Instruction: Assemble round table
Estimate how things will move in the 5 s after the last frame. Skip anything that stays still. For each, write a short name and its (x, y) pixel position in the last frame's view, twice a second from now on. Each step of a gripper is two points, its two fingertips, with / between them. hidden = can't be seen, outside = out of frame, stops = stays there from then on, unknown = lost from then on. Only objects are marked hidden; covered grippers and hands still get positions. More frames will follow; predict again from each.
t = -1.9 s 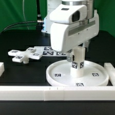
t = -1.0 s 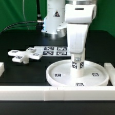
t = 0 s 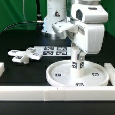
gripper: (80, 60)/(75, 54) (78, 59)/(78, 54) (75, 58)/(81, 55) (73, 58)/(83, 55) (72, 57)/(84, 56) (71, 56)/(84, 56) (72, 55)/(84, 57) (73, 55)/(83, 58) (73, 51)/(92, 54) (73, 48)/(92, 51) (61, 42)/(81, 42)

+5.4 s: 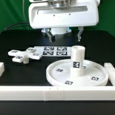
white cross-shaped table base: (25, 55) (25, 55) (25, 55) (25, 55) (25, 55) (25, 55) (25, 55) (25, 55) (25, 55) (25, 55) (28, 53)
gripper: (55, 41)/(75, 41) (33, 41)/(54, 39) (28, 47)/(48, 45) (22, 48)/(42, 45) (14, 50)/(32, 47) (14, 51)/(32, 48) (15, 53)/(32, 50) (15, 55)/(32, 52) (16, 57)/(32, 53) (19, 57)/(31, 54) (20, 57)/(31, 54)

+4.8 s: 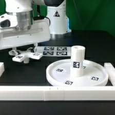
white cross-shaped table base: (26, 55) (32, 49) (54, 41) (66, 36) (76, 34) (79, 34) (79, 37) (79, 38) (79, 38) (78, 41) (77, 43)
gripper: (19, 57)/(31, 54) (25, 52)/(36, 50) (46, 39)/(59, 37) (59, 36)/(72, 35) (68, 33)/(82, 31) (71, 34)/(84, 32) (73, 40)/(85, 37) (71, 40)/(84, 37) (73, 39)/(86, 36) (71, 43)/(84, 40) (71, 45)/(83, 42)

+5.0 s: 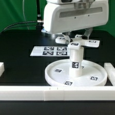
white cross-shaped table base: (77, 43) (77, 43) (77, 43) (78, 44) (79, 44) stops
gripper: (71, 45)/(83, 42) (70, 45)/(82, 42) (70, 45)/(82, 42) (70, 45)/(85, 44) (73, 44)/(86, 45) (75, 44)/(84, 46) (77, 43)/(83, 47) (77, 42)/(84, 47) (78, 37)/(87, 40) (74, 36)/(92, 37) (72, 38)/(94, 37)

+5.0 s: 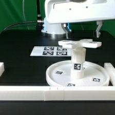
white round tabletop: (78, 75) (78, 75) (78, 75) (78, 75) (78, 75) (78, 75) (78, 75) (78, 75) (77, 74) (76, 74) (75, 74)
white cylindrical table leg: (78, 63) (78, 63) (78, 63) (78, 63) (78, 63) (78, 63) (78, 63) (78, 63) (77, 62) (76, 62) (75, 62)
white cross-shaped table base: (80, 45) (80, 45) (80, 45) (80, 45) (80, 45) (80, 45) (80, 45) (79, 44) (78, 44) (77, 44) (77, 44)
gripper: (72, 38)/(94, 37) (71, 38)/(93, 35) (73, 40)/(88, 36) (77, 40)/(83, 36) (81, 41)/(79, 36) (81, 42)/(73, 38) (83, 44)/(76, 39) (82, 47)/(75, 42) (79, 47)/(75, 43) (76, 47)/(77, 43) (73, 47)/(80, 43)

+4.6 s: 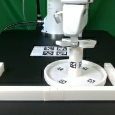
white cross-shaped table base: (76, 44) (77, 44) (75, 44) (75, 44) (75, 44) (76, 44) (77, 44) (78, 44) (78, 45) stops
gripper: (75, 47)/(78, 43) (72, 46)/(80, 44) (68, 46)/(81, 43) (68, 46)/(82, 44) (69, 45)/(83, 45) (73, 44)/(84, 46) (75, 44)/(81, 46) (78, 44)/(77, 47) (79, 38)/(78, 42) (79, 35)/(82, 37) (79, 34)/(96, 34)

